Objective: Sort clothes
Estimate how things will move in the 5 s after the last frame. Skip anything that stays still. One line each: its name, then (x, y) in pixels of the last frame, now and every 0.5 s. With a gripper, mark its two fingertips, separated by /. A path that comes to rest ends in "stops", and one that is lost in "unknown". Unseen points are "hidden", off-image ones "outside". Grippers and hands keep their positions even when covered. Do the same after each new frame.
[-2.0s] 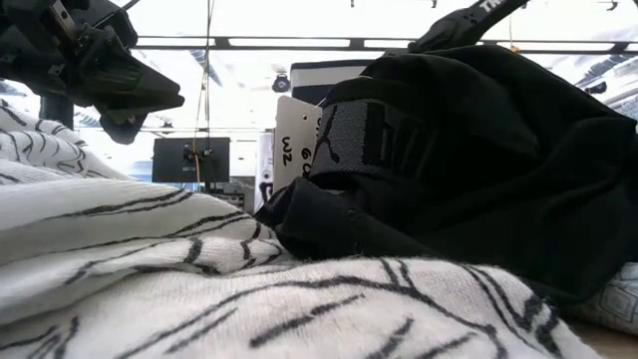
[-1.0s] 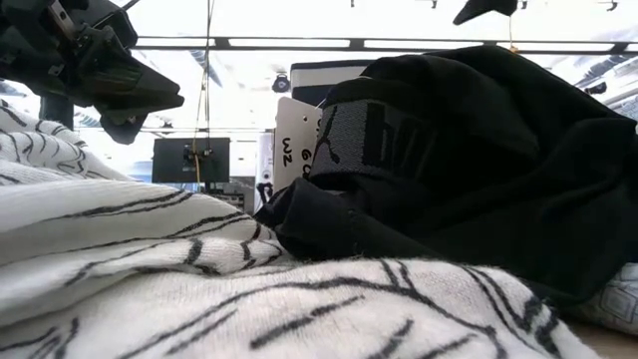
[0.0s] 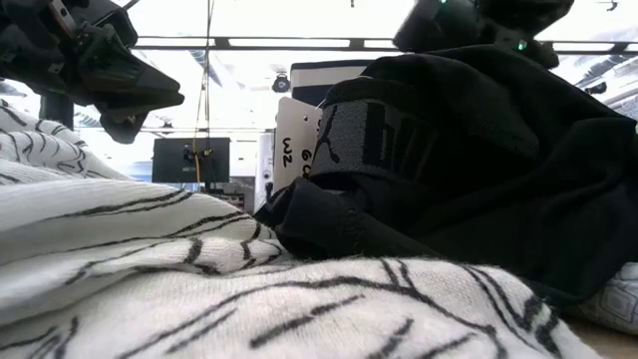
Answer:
gray garment: hidden hidden (356, 48) (376, 43) hidden hidden hidden hidden hidden hidden hidden
robot's right gripper: (393, 216)/(395, 215) (385, 94)/(385, 94) outside outside (388, 67)/(390, 68) (358, 165)/(370, 166) (347, 180)/(359, 181) (379, 35)/(388, 45) outside (425, 10)/(407, 41) (478, 157)/(451, 169)

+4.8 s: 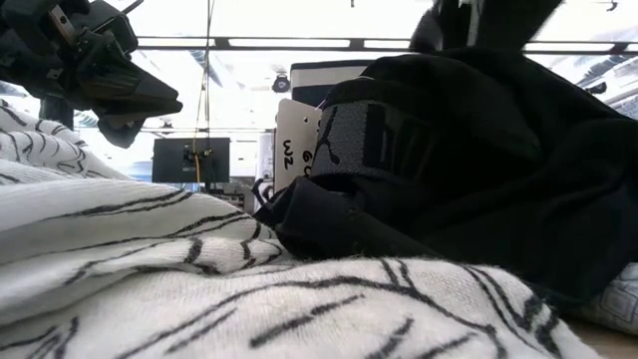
black underwear with tag: (459, 177) (452, 163) (409, 53) (358, 12) (396, 44) hidden hidden hidden hidden hidden hidden
robot's right gripper: (459, 95)/(436, 116) (455, 80)/(453, 82) outside outside (375, 52)/(375, 52) (366, 168)/(377, 170) (366, 122)/(379, 129) outside/(419, 1) outside/(506, 25) outside outside

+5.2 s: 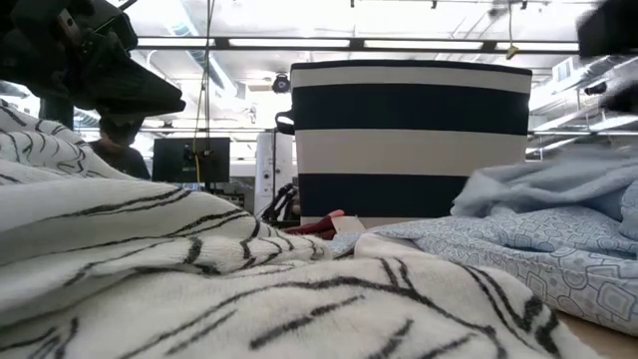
light blue patterned garment: (544, 237) (492, 144) (392, 90) (384, 24) (412, 42) hidden hidden hidden hidden hidden hidden
robot's left gripper: (182, 106)/(179, 97) (182, 106)/(179, 96) (182, 106)/(179, 97) (183, 106)/(179, 97) (184, 110)/(181, 102) (184, 109)/(181, 101) (185, 110)/(182, 102) (185, 104)/(182, 95) (175, 57)/(169, 46) (87, 93)/(63, 77) (32, 215)/outside
robot's right gripper: outside outside outside outside outside (396, 87)/(397, 87) (397, 178)/(408, 182) (399, 102)/(411, 111) (428, 7)/(434, 28) (445, 16)/(446, 41) (452, 32)/(445, 67)

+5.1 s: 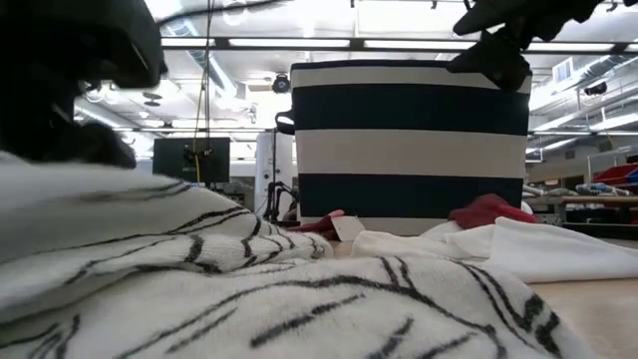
white garment with black lines: (219, 275) (199, 229) (254, 154) (335, 71) (350, 54) (349, 54) (334, 80) hidden hidden hidden hidden
robot's left gripper: (32, 262)/outside (124, 116)/(124, 115) outside outside outside outside (361, 128)/(361, 128) (384, 186)/(386, 186) (381, 112)/(385, 108) (350, 15)/(352, 7) outside
robot's right gripper: (451, 31)/(444, 66) (448, 26)/(439, 60) (447, 42)/(438, 70) (441, 48)/(434, 74) (442, 49)/(433, 74) (441, 55)/(432, 78) (440, 54)/(432, 77) (440, 55)/(432, 78) (443, 59)/(435, 82) (474, 119)/(467, 139) (502, 186)/(499, 195)

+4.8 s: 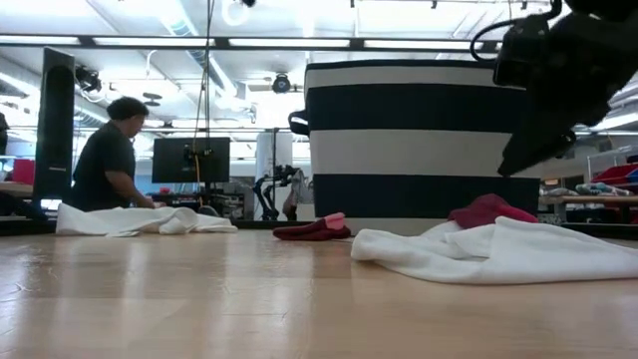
red sock: (491, 214) (489, 215) (447, 161) (413, 51) hidden hidden hidden hidden hidden hidden hidden
small white sock: (467, 231) (467, 231) (441, 233) (435, 233) stops
robot's left gripper: outside (233, 21)/(228, 10) (204, 74)/(198, 64) (203, 85)/(197, 75) (203, 85)/(197, 76) (203, 85)/(197, 76) (203, 84)/(198, 75) (203, 85)/(198, 75) (203, 84)/(198, 75) stops
robot's right gripper: (498, 156)/(494, 172) (493, 223)/(492, 227) (459, 185)/(459, 185) outside (443, 46)/(444, 46) (464, 89)/(476, 90) outside/(377, 18) (313, 81)/(317, 87) (314, 81)/(317, 72) (308, 70)/(311, 74) (322, 199)/(330, 196)

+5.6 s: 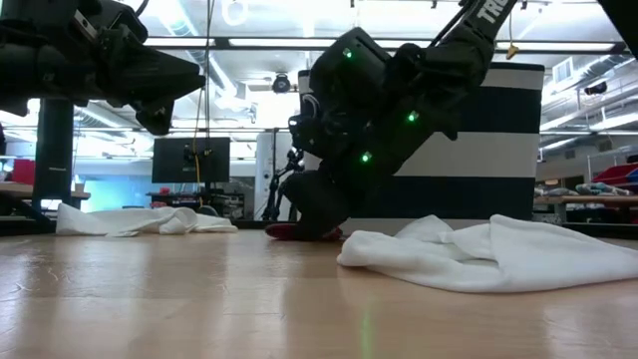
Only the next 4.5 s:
red and pink sock with tag: (304, 230) (273, 34) (393, 58) hidden hidden hidden hidden hidden hidden hidden
small white sock: (435, 233) (435, 233) (435, 233) (435, 233) (435, 233) (435, 233) (435, 233) (431, 235) (427, 236) (346, 135)
long white sock: (492, 258) (492, 258) (492, 258) (492, 258) (492, 258) (492, 258) (492, 258) (492, 258) (492, 258) (456, 258)
robot's left gripper: (204, 82)/(198, 72) (204, 81)/(198, 72) (204, 82)/(198, 73) (204, 83)/(198, 73) (203, 86)/(197, 77) (204, 98)/(200, 90) stops
robot's right gripper: (292, 231)/(293, 230) (276, 11)/(276, 11) (399, 15)/(399, 15) (438, 76)/(444, 76) (434, 58)/(447, 63) outside (498, 1)/(492, 19) (450, 140)/(452, 135) (401, 234)/(407, 229) (329, 138)/(329, 138)

